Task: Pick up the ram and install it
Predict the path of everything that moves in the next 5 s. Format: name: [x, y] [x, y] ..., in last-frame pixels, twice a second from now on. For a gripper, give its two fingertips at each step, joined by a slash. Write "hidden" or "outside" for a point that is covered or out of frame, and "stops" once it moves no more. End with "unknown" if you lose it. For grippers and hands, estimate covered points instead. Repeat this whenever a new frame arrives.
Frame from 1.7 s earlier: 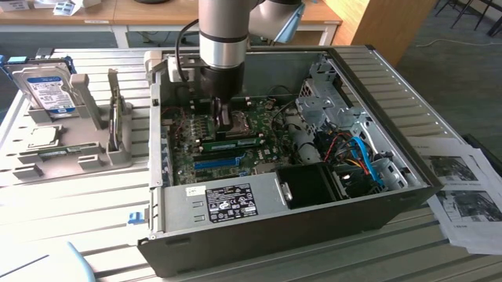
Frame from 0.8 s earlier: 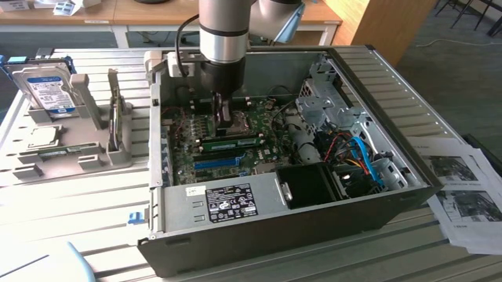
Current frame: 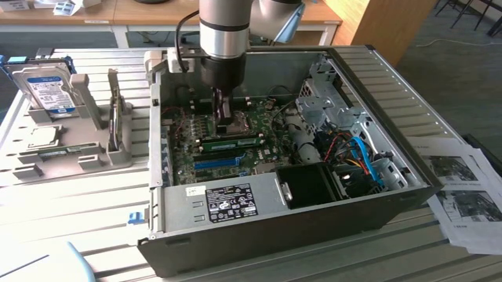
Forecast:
black robot gripper: [221, 132]/[221, 129] [221, 130]/[221, 127] [222, 128]/[222, 125] [222, 126]/[222, 123] [222, 124]/[222, 121] [222, 123]/[222, 120] [222, 123]/[222, 120] [222, 122]/[222, 119] [222, 120]/[222, 117] stops

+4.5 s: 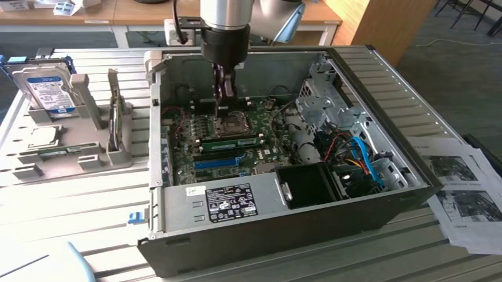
black robot gripper: [223, 118]/[223, 114] [223, 116]/[223, 113] [224, 115]/[224, 112] [224, 114]/[224, 110] [224, 112]/[224, 109] [227, 112]/[227, 108] [232, 111]/[232, 108] [236, 111]/[236, 107] stops

